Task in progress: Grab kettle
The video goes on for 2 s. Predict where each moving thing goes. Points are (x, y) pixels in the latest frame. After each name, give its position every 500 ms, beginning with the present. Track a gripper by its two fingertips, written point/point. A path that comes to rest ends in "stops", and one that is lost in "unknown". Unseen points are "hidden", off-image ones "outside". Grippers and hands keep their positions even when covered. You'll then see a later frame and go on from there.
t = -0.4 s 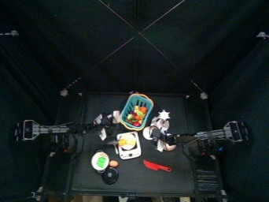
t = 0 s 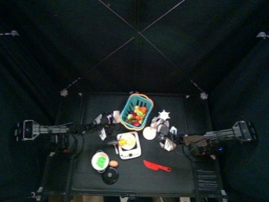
right gripper: (158, 137)/(162, 127) (164, 140)/(169, 131) (163, 140)/(168, 132) (162, 141)/(167, 133) (162, 142)/(166, 135)

